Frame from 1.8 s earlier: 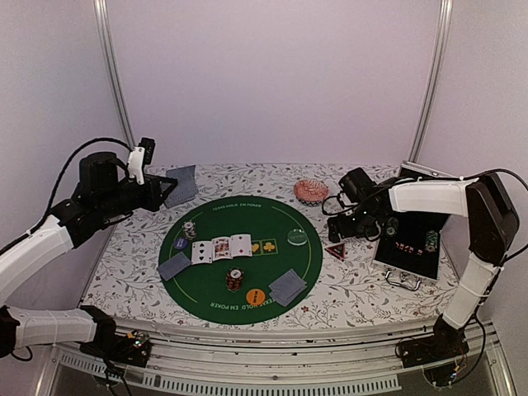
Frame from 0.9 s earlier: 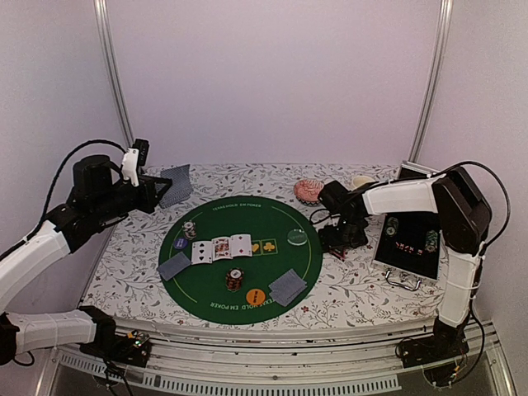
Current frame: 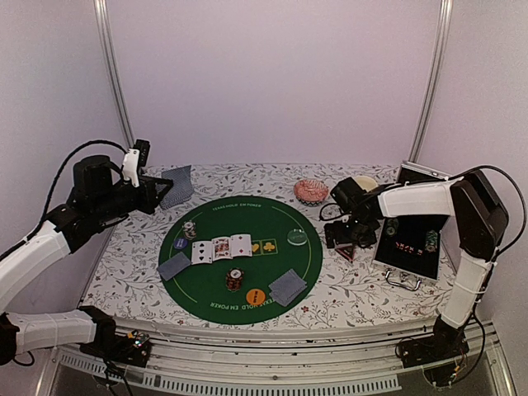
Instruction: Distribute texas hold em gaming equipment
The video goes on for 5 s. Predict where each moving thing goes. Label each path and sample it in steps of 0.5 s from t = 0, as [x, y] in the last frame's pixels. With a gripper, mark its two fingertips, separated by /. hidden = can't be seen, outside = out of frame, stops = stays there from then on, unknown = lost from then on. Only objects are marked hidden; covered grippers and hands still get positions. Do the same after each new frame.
robot's right gripper: [329, 243]/[359, 241] [332, 247]/[360, 247] [323, 245]/[348, 244] [324, 254]/[350, 247] [325, 254]/[350, 247] [325, 255]/[349, 248] [326, 257]/[350, 249] [329, 257]/[348, 251] stops

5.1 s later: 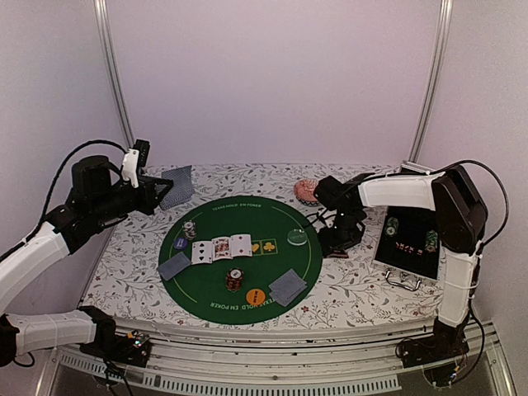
red and black triangular all-in marker: [337, 252] hidden hidden hidden [221, 306] stops
deck of blue-backed cards: [176, 186] [174, 186] [173, 186] [172, 186] [174, 186] [179, 188] [201, 204] [210, 219] stops
blue-backed playing card: [177, 185] [175, 185] [174, 185] [173, 185] [174, 185] [180, 186] [202, 201] [211, 214] stops
robot's left gripper: [169, 183]/[171, 183] [168, 182]/[170, 183] [167, 182]/[169, 182] [166, 181]/[168, 182] [166, 181]/[168, 182] [173, 184]/[174, 184] [197, 197]/[197, 199] [205, 211]/[205, 213] [205, 214]/[204, 216] [205, 215]/[204, 217] [209, 215]/[204, 226]
robot's right gripper: [324, 256]/[341, 249] [262, 281]/[276, 265] [220, 318]/[226, 297] [221, 320]/[224, 298] [217, 318]/[222, 288] [201, 282]/[214, 239] [231, 217]/[253, 189] [229, 211]/[239, 195] [218, 225]/[226, 209] [216, 225]/[217, 222] [222, 223]/[223, 220]

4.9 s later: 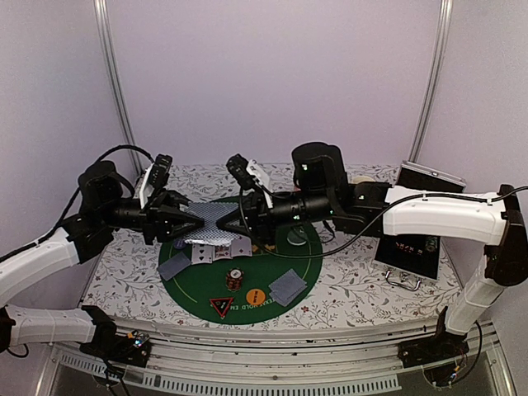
deck of blue-backed cards: [210, 224] [214, 218] [215, 220] [218, 219] [220, 219] [222, 219] stops
blue-backed playing card: [212, 219] [219, 212] [220, 214] [224, 212] [226, 213] [229, 213] stops
robot's left gripper: [208, 213]/[204, 223] [212, 220]/[209, 229] [211, 225]/[211, 227] [216, 223]/[215, 225] [218, 224]/[217, 226] stops
robot's right gripper: [219, 223]/[220, 220] [225, 215]/[226, 212] [225, 217]/[226, 214] [226, 214]/[230, 206] [228, 215]/[235, 204] [231, 212]/[238, 200] [237, 210]/[242, 201] [242, 203]/[244, 199] [246, 199]/[247, 198] [249, 197]/[250, 195] [242, 202]/[243, 199]

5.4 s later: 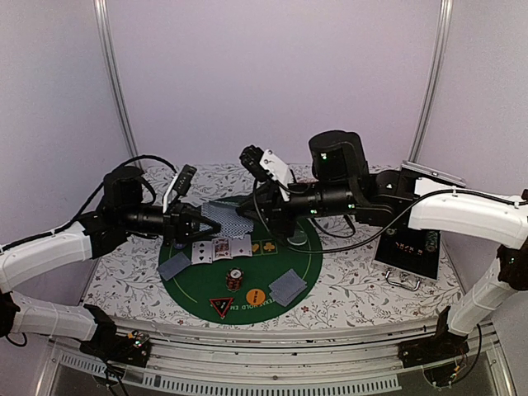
deck of blue-backed cards: [224, 220] [224, 220] [225, 217] [226, 214] [225, 213] [224, 211] [223, 207] [208, 193] [193, 178] stops
blue-backed playing card: [231, 216] [231, 216] [233, 212] [233, 209] [233, 207] [243, 193] [258, 173] [275, 185] [277, 208] [264, 222] [262, 236]
blue-backed playing card: hidden hidden hidden hidden hidden hidden [233, 200] [217, 186] [200, 172] stops
robot's left gripper: [220, 225]/[219, 227] [220, 225]/[219, 227] [221, 222]/[220, 224] [221, 220]/[221, 221] [221, 218]/[221, 220] [220, 217]/[219, 219] [219, 218]/[219, 219] [199, 198]/[199, 198] [185, 190]/[186, 190] stops
robot's right gripper: [237, 212]/[239, 207] [240, 220]/[240, 219] [243, 213]/[244, 212] [244, 210]/[244, 209] [244, 208]/[245, 208] [251, 199]/[251, 198] [255, 193]/[255, 192] [299, 163]/[300, 163] [274, 226]/[274, 226] [262, 230]/[262, 230] [260, 238]/[261, 239]

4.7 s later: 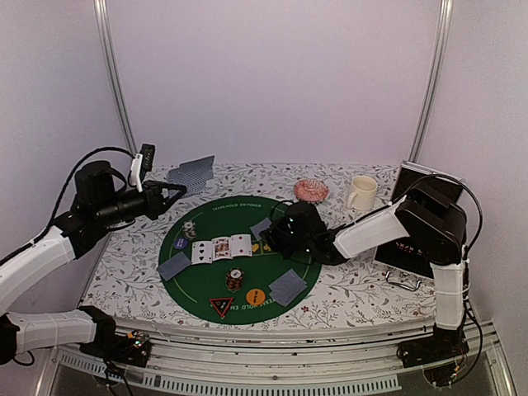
deck of blue-backed cards: [190, 177] [190, 177] [191, 177] [191, 178] [200, 183] [206, 195] [208, 196] [209, 196] [210, 197] [207, 200] [199, 191]
blue-backed playing card: [263, 230] [261, 240] stops
blue-backed playing card: [196, 171] [197, 171] [198, 172] [199, 172] [206, 178] [214, 189] [216, 190] [217, 190] [220, 191] [241, 162] [293, 200]
robot's left gripper: [183, 188]/[184, 189] [183, 188]/[184, 189] [184, 189]/[185, 189] [184, 189]/[185, 189] [192, 193]/[193, 194] [201, 203]/[201, 204] [201, 205]/[201, 206] [202, 205]/[202, 206] [203, 205]/[203, 207] [204, 206]/[203, 208] [195, 198]/[196, 199]
robot's right gripper: [262, 233]/[262, 234] [259, 241]/[261, 245] [255, 240]/[259, 252] [255, 237]/[261, 250] [251, 155]/[263, 149] [228, 186]/[233, 170] [227, 181]/[228, 180] [231, 178]/[231, 177] [234, 178]/[234, 177] [253, 154]/[253, 153] [301, 197]/[302, 198]

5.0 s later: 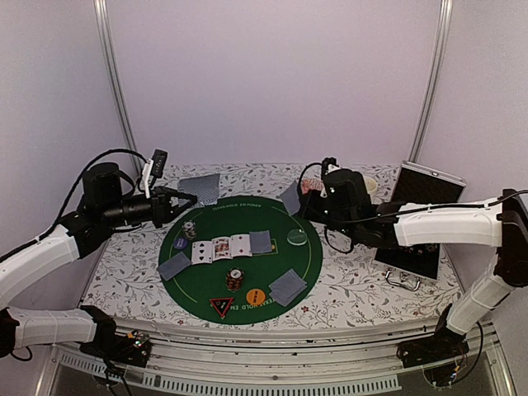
deck of blue-backed cards: [199, 191] [198, 191] [198, 191] [198, 191] [199, 191] [199, 191] [199, 191] [199, 191] [199, 192] [200, 192] [204, 201]
blue-backed playing card: [293, 198] [287, 235] [280, 233] [279, 235] [280, 237] stops
robot's left gripper: [195, 198]/[196, 199] [194, 198]/[195, 199] [194, 198]/[195, 199] [195, 199]/[196, 200] [195, 199]/[196, 200] [195, 199]/[196, 200] [195, 199]/[196, 200] [194, 198]/[195, 199] [194, 198]/[195, 199] [195, 199]/[196, 200] [202, 207]/[202, 209]
robot's right gripper: [301, 197]/[302, 198] [293, 233]/[293, 234] [285, 231]/[286, 231] [285, 230]/[286, 231] [286, 232]/[288, 234] [285, 231]/[290, 236] [289, 232]/[290, 232] [288, 230]/[289, 231] [286, 226]/[295, 234] [249, 192]/[268, 181] [221, 201]/[226, 179]

